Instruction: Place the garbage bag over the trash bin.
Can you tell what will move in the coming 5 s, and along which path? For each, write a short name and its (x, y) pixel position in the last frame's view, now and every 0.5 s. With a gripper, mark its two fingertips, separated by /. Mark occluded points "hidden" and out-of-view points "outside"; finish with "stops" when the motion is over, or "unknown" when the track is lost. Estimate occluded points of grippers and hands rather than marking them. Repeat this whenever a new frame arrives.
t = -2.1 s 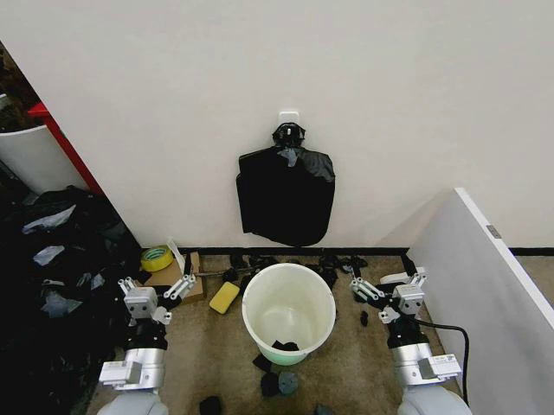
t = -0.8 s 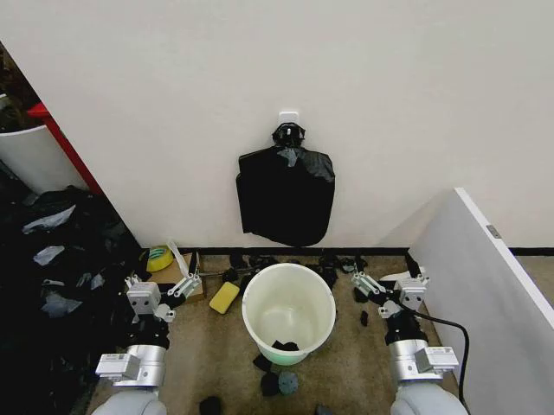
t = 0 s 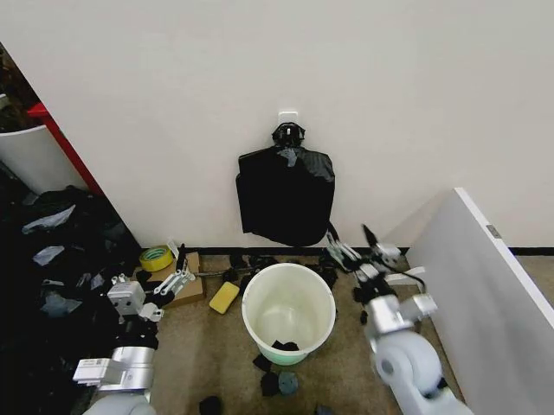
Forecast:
black garbage bag: (287, 191) (287, 191) (287, 191) (286, 191) (286, 190) (286, 191) (286, 191) (285, 190) (282, 195) (279, 207) (279, 209)
robot's right gripper: (361, 225)/(331, 223) (309, 186)/(299, 172) (297, 168)/(289, 151) (292, 155)/(288, 146) (289, 153)/(289, 153) (291, 153)/(289, 148) (292, 152)/(291, 150) (284, 177)/(284, 177) (271, 233)/(271, 233) (262, 274)/(262, 274) (261, 286)/(261, 286)

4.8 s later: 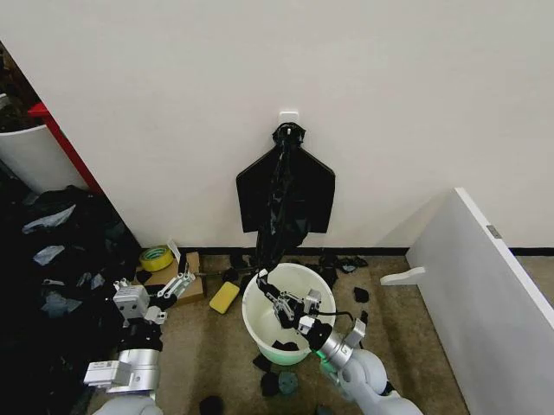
robot's left gripper: (138, 255)/(183, 251) (139, 255)/(183, 251) (141, 255)/(185, 251) (146, 255)/(189, 252) (143, 255)/(186, 251) (140, 255)/(183, 252) (145, 257)/(187, 253) (152, 244)/(192, 242) stops
robot's right gripper: (260, 283)/(260, 284) (262, 296)/(262, 296) (278, 275)/(270, 286) (303, 288)/(281, 305) (306, 240)/(271, 258) (307, 221)/(285, 233) (301, 232)/(297, 234) (300, 231)/(300, 231) (299, 233)/(288, 238) (298, 229)/(280, 238) (295, 234)/(294, 234)

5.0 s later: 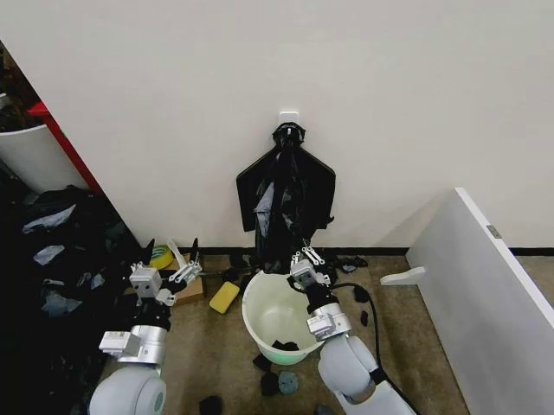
black garbage bag: (287, 210) (283, 210) (282, 210) (284, 212) (278, 213) (269, 213) (266, 218) (274, 220) (279, 228) (282, 244) (285, 262)
robot's left gripper: (154, 243)/(194, 242) (213, 211)/(244, 226) (242, 209)/(266, 223) (254, 220)/(270, 227) (254, 221)/(268, 227) (256, 219)/(256, 219) (226, 221)/(226, 221) (217, 220)/(218, 220) (226, 224)/(226, 224) (246, 248)/(246, 248) (251, 272)/(251, 272)
robot's right gripper: (295, 234)/(294, 234) (289, 233)/(289, 233) (287, 232)/(287, 232) (283, 235)/(282, 235) (282, 236)/(282, 236) (281, 238)/(281, 238) (288, 261)/(288, 261) (311, 253)/(311, 253) (328, 235)/(327, 235) (331, 238)/(331, 238) (328, 255)/(327, 255)

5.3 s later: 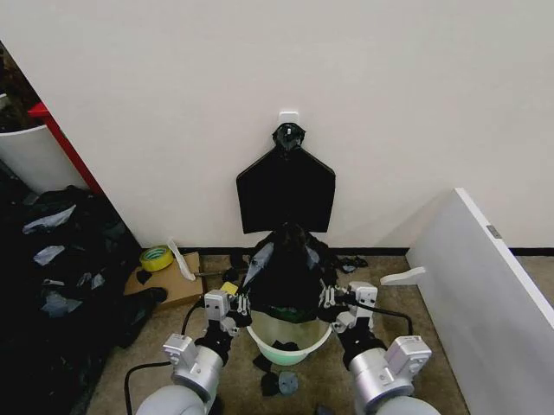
black garbage bag: (287, 273) (288, 291) (293, 310) (288, 316) (283, 323) (280, 328) (280, 329) (279, 331) (281, 334) stops
robot's left gripper: (251, 280)/(252, 280) (256, 287)/(256, 287) (262, 307)/(262, 307) (250, 329)/(250, 329) (242, 337)/(242, 337) (238, 337)/(238, 337) (247, 338)/(247, 338) (231, 346)/(243, 347) (210, 349)/(243, 354) (209, 300)/(249, 301) (183, 285)/(221, 272)
robot's right gripper: (321, 269)/(320, 269) (320, 280)/(320, 280) (332, 322)/(332, 321) (334, 342)/(333, 342) (338, 354)/(337, 354) (337, 352)/(337, 352) (335, 347)/(335, 347) (332, 358)/(318, 361) (344, 360)/(311, 369) (347, 279)/(309, 290) (316, 258)/(293, 276)

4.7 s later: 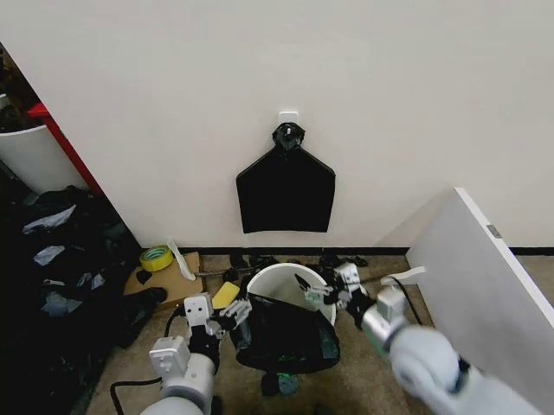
black garbage bag: (282, 335) (282, 335) (280, 335) (270, 332) (267, 323) (263, 314) (262, 317) (261, 318) (262, 318) (264, 319) (270, 321)
robot's left gripper: (207, 294)/(245, 288) (156, 283)/(194, 266) (157, 287)/(194, 269) (159, 288)/(196, 270) (168, 287)/(205, 271) (177, 286)/(214, 273) (173, 285)/(211, 272) (162, 287)/(198, 278) (166, 292)/(202, 283) (180, 295)/(215, 289) (216, 308)/(250, 305)
robot's right gripper: (331, 263)/(300, 276) (312, 258)/(293, 276) (304, 265)/(296, 276) (303, 276)/(302, 277) (331, 294)/(330, 294) (332, 317)/(332, 317) (345, 307)/(334, 303) (300, 298)/(269, 304) (293, 300)/(267, 306) (286, 306)/(279, 308) (302, 312)/(302, 312)

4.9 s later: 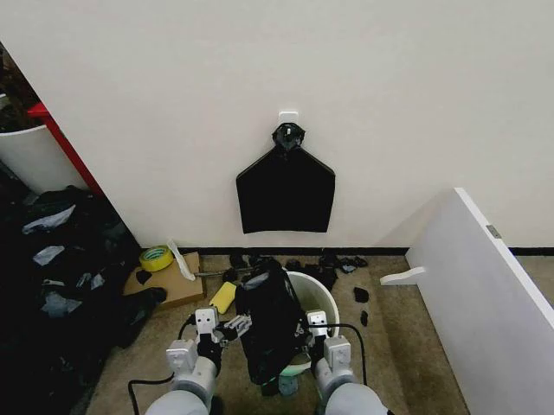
black garbage bag: (269, 321) (272, 320) (273, 320) (272, 319) (268, 315) (266, 305) (269, 295) stops
pale green trash bin: (290, 322) (290, 322) (290, 322) (289, 321) (280, 319) (267, 315) (265, 312) (264, 308) (263, 305) (268, 307) (269, 308)
robot's left gripper: (214, 307)/(247, 303) (226, 322)/(260, 318) (235, 323)/(265, 318) (247, 315)/(257, 313) (237, 317)/(239, 317) (220, 305)/(221, 305) (222, 294)/(223, 294) (222, 284)/(222, 284) (223, 284)/(223, 284) (229, 287)/(230, 287) (232, 289)/(233, 289)
robot's right gripper: (298, 311)/(298, 311) (307, 305)/(307, 305) (302, 302)/(302, 303) (301, 303)/(301, 303) (301, 302)/(301, 302) (305, 284)/(304, 284) (330, 277)/(330, 277) (321, 282)/(316, 284) (331, 278)/(309, 295) (297, 274)/(280, 306) (292, 277)/(285, 296)

